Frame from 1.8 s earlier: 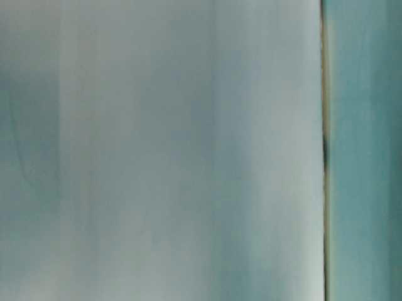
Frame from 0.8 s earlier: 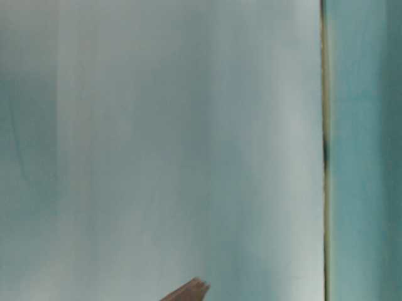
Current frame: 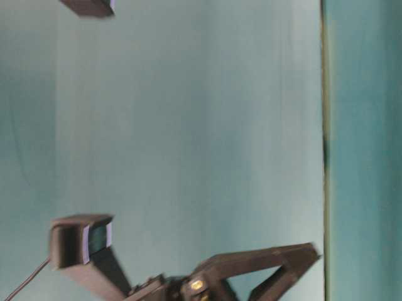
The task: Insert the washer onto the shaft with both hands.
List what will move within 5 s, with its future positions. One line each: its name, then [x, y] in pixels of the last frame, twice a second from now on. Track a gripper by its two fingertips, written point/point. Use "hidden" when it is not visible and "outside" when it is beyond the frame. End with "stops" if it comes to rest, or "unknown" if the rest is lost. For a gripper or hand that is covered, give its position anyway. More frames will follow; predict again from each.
left gripper: [318, 255]/[311, 245] [371, 250]/[364, 238] [388, 255]/[381, 242] [394, 260]/[390, 246] [400, 265]/[399, 249] [401, 269]/[401, 250] [401, 271]/[401, 251] [401, 272]/[401, 252] [401, 273]/[401, 252] [401, 272]/[401, 252] [401, 266]/[401, 254]
right gripper: outside [346, 0]/[342, 0] [368, 0]/[365, 0] [382, 7]/[380, 1] [396, 15]/[396, 3] [401, 14]/[401, 1] [401, 11]/[401, 0] [401, 9]/[401, 0] stops

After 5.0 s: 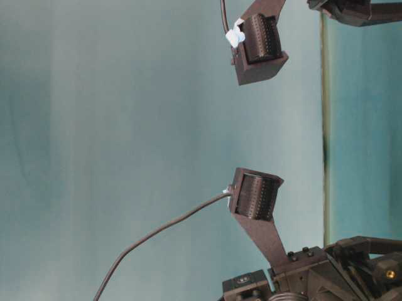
metal washer: hidden hidden hidden hidden hidden [400, 217] [381, 198] [351, 177] [335, 161] [342, 152] [350, 143]
threaded metal shaft: hidden hidden hidden hidden hidden hidden [392, 60] [389, 67] [387, 75] [388, 81] [388, 87]
left gripper: [401, 267]/[401, 254] [401, 260]/[401, 251] [401, 256]/[401, 250] [401, 252]/[401, 246] [401, 247]/[401, 241] [401, 229]/[401, 223] [387, 204]/[380, 198] [357, 181]/[349, 177] [340, 164]/[333, 161] [348, 155]/[340, 152] [356, 146]/[347, 143]
right gripper: [401, 6]/[401, 0] [401, 2]/[401, 0] [401, 0]/[401, 0] [401, 0]/[401, 0] [401, 14]/[401, 9] [401, 21]/[401, 16] [399, 35]/[401, 30] [395, 46]/[401, 41] [392, 54]/[401, 49] [393, 60]/[401, 56] [394, 67]/[401, 62]

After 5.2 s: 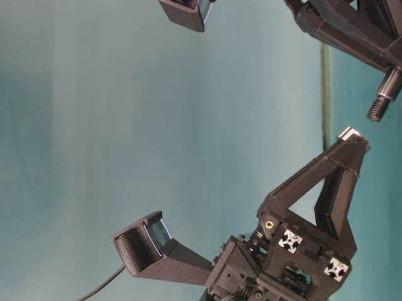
metal washer: [353, 139] [357, 128] [362, 117] [361, 103] [378, 99] [381, 87] [381, 88] [381, 95] [386, 90] stops
threaded metal shaft: [388, 90] [381, 94] [374, 99] [372, 96] [377, 98] [372, 94] [372, 95] [373, 100] [381, 100] stops
left gripper: [360, 142]/[351, 139] [365, 129]/[356, 127] [369, 117]/[361, 116] [368, 103]/[360, 101] [387, 97]/[378, 97] [389, 84]/[381, 85] [389, 85]/[381, 86] [382, 81]/[384, 96] [364, 85]/[372, 95] [355, 161]/[341, 159] [351, 192]/[329, 186]
right gripper: [394, 70]/[401, 65] [389, 74]/[398, 71] [383, 79]/[394, 78] [383, 77]/[394, 79] [383, 80]/[393, 80] [383, 77]/[393, 78] [383, 77]/[393, 78] [381, 81]/[391, 83] [385, 78]/[396, 79] stops

